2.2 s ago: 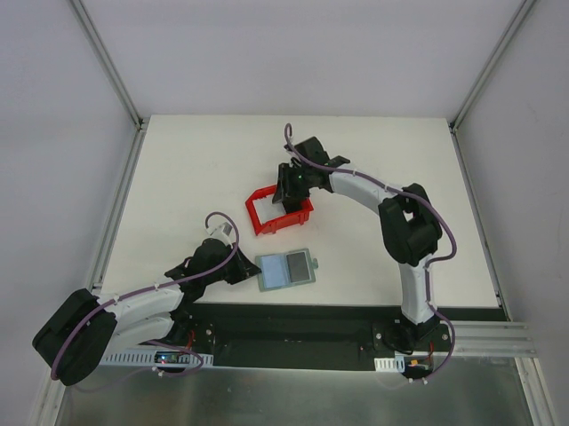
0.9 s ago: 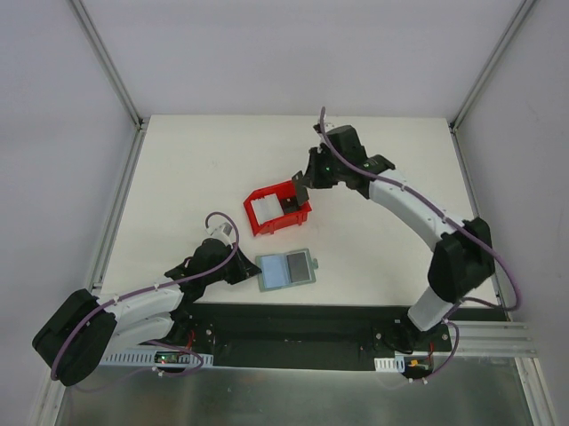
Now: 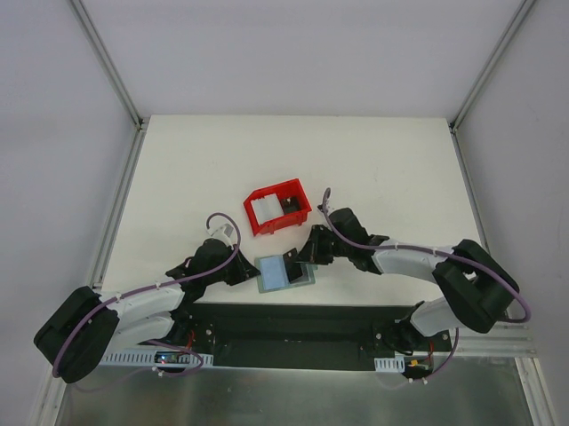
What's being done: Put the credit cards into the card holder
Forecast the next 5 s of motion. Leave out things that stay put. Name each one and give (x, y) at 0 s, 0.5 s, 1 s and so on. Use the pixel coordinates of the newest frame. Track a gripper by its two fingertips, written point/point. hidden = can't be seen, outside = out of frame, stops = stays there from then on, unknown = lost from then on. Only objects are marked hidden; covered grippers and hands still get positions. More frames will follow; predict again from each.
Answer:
black credit card: (293, 265) (290, 268) (289, 269) (288, 267) (288, 269) (288, 270) (285, 271) (282, 272) (281, 272) (277, 273) (272, 274)
robot's right gripper: (295, 259)/(295, 259) (293, 263)/(293, 263) (292, 263)/(292, 263) (291, 261)/(291, 261) (291, 265)/(291, 265) (291, 265)/(291, 265) (288, 266)/(288, 266) (284, 267)/(288, 268) (281, 268)/(289, 270) (275, 271)/(284, 272) (271, 272)/(279, 273)

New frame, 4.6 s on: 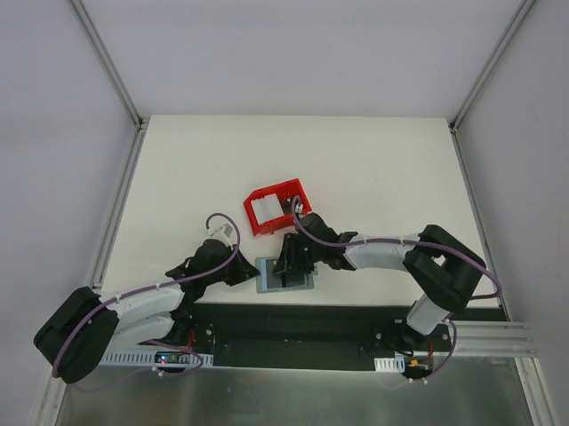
robot's right gripper: (274, 271)/(283, 272) (270, 272)/(279, 274) (274, 271)/(285, 271) (265, 269)/(278, 265) (265, 273)/(278, 268) (265, 272)/(278, 267) (270, 270)/(282, 265) (268, 270)/(281, 265) (264, 274)/(277, 269) (270, 272)/(282, 266) (277, 267)/(289, 261)

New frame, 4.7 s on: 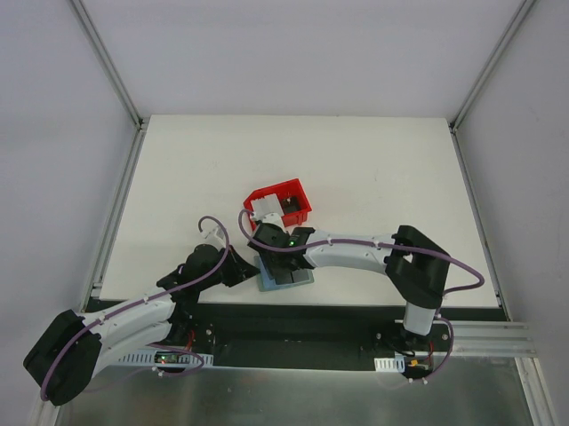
black credit card: (282, 270) (285, 269) (287, 268) (289, 268) stops
robot's right gripper: (274, 271)/(286, 265) (279, 264)/(292, 258) (289, 262)/(301, 257) (292, 265)/(303, 260) (291, 275)/(304, 269) (290, 276)/(303, 271) (287, 274)/(294, 272) (269, 278)/(277, 275) (250, 284)/(258, 278) (277, 257)/(289, 253) (267, 207)/(289, 203)

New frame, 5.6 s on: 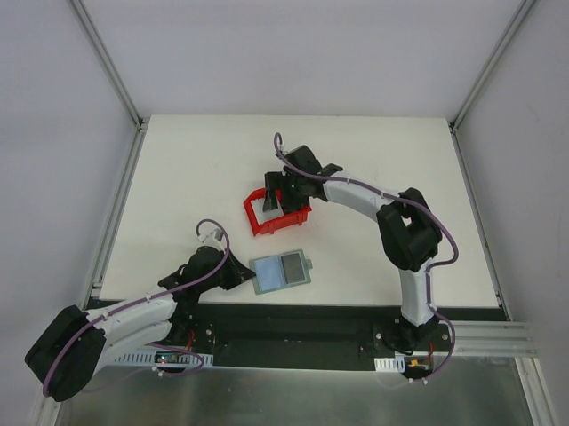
robot's right gripper: (265, 209)/(286, 207) (264, 211)/(282, 209) (267, 208)/(282, 207) (267, 205)/(284, 204) (265, 204)/(282, 202) (265, 207)/(280, 205) (269, 206)/(277, 205) (273, 202)/(276, 202) (271, 199)/(281, 198) (267, 208)/(281, 206) (271, 207)/(278, 207)

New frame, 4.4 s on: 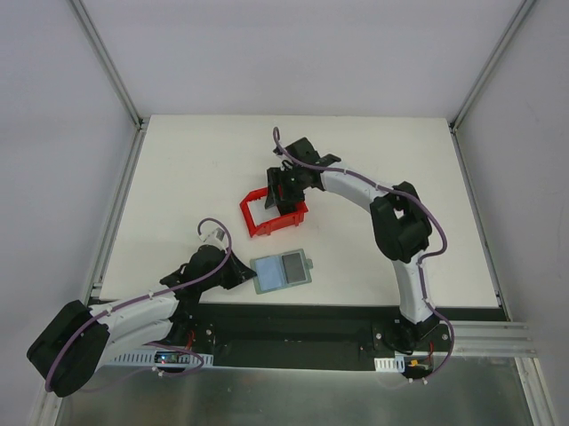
black credit card: hidden hidden (276, 206) (275, 206) (275, 206) (275, 205) (277, 202) (277, 198) hidden hidden (296, 263)
robot's right gripper: (268, 206)/(281, 205) (270, 208)/(278, 207) (271, 206)/(277, 205) (271, 206)/(276, 206) (272, 206)/(275, 206) (273, 205)/(275, 205) (276, 201)/(276, 201) (280, 198)/(280, 198) (282, 191)/(282, 191) (304, 204)/(304, 204) (301, 252)/(301, 252)

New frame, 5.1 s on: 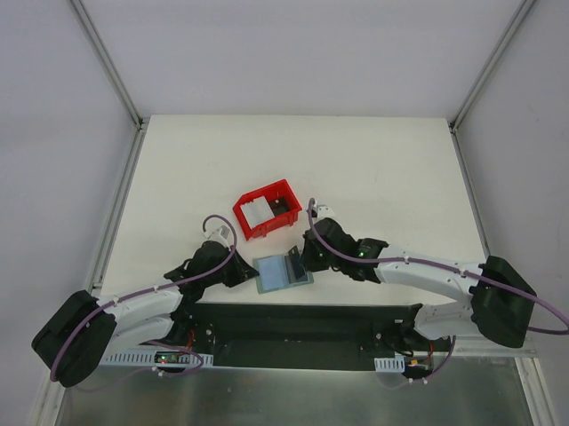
black credit card: (296, 263) (287, 267) (291, 270) (289, 269) (287, 268) (286, 269) (280, 271) (278, 272) (277, 272) (274, 274) (272, 274)
robot's right gripper: (300, 260)/(300, 260) (292, 264)/(292, 264) (297, 267)/(297, 267) (295, 267)/(295, 267) (294, 265)/(294, 265) (293, 266)/(293, 266) (287, 269)/(287, 269) (285, 270)/(291, 271) (279, 269)/(287, 270) (274, 274)/(281, 274) (274, 275)/(284, 273)

